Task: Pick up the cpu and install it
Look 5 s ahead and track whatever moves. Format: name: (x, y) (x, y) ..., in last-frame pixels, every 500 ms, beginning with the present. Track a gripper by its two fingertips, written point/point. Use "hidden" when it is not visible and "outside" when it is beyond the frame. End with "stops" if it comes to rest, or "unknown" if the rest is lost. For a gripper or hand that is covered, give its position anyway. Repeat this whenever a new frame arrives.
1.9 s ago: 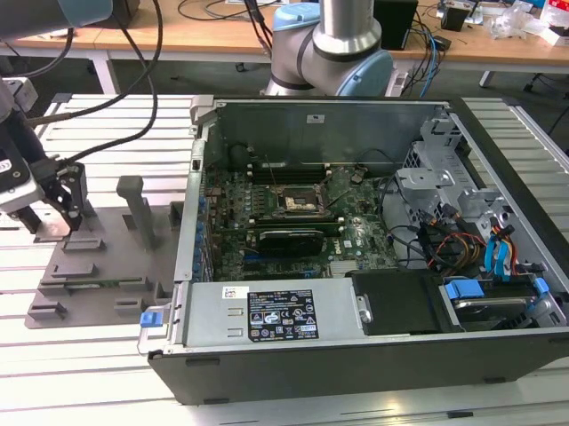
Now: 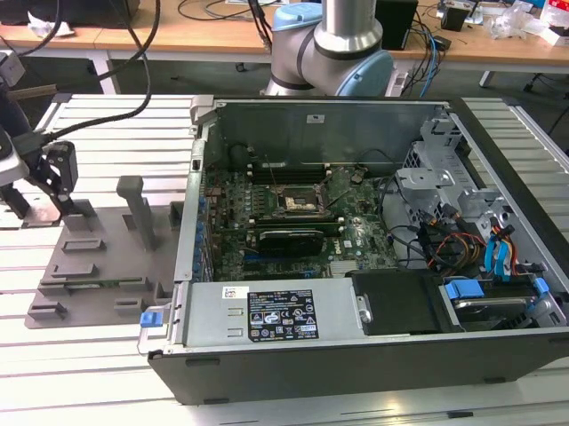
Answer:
square silver CPU: (42, 216) (38, 211) (35, 207) (32, 203) (29, 199) (26, 196) (22, 192) (19, 187) (16, 182) (13, 177) (10, 172)
gripper: (75, 217)/(39, 220) (72, 214)/(37, 217) (70, 210)/(34, 213) (67, 206)/(31, 209) (65, 202)/(28, 205) (62, 198)/(25, 201) (59, 193)/(21, 196) (57, 189)/(18, 192) (55, 186)/(16, 189) (52, 182)/(13, 185) (49, 176)/(8, 179)

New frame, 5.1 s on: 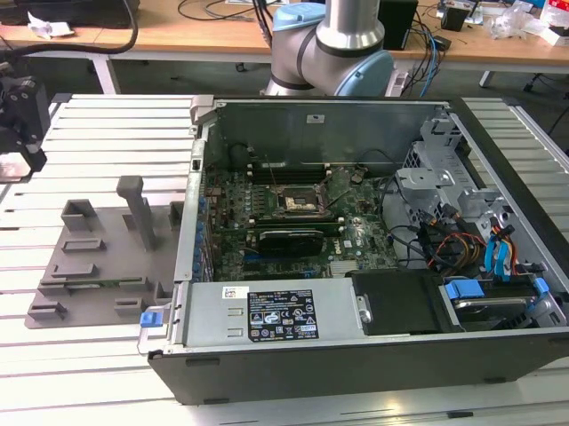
square silver CPU: (10, 171) (6, 162) (2, 154) (0, 144) (3, 134) (8, 122) (14, 112) (17, 108) (28, 107) (44, 107) (58, 107)
gripper: (48, 175)/(7, 178) (44, 169)/(3, 172) (40, 163)/outside (35, 155)/outside (38, 146)/outside (44, 133)/(3, 135) (49, 122)/(9, 124) (51, 118)/(12, 120) (57, 117)/(17, 120) (79, 117)/(41, 119) (96, 117)/(58, 119)

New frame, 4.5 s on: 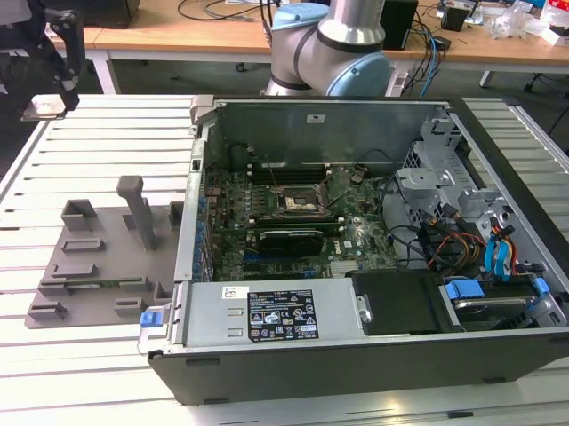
square silver CPU: (44, 107) (58, 107) (73, 107) (87, 107) (101, 106) (116, 106) (132, 106) (146, 106) (157, 106) (170, 106) (187, 106)
gripper: (79, 117)/(41, 119) (96, 117)/(58, 119) (108, 117)/(70, 119) (121, 117)/(83, 119) (130, 117)/(93, 119) (143, 117)/(106, 119) (160, 116)/(123, 118) (173, 116)/(136, 118) (186, 116)/(149, 118) (197, 116)/(160, 118) (211, 116)/(175, 118)

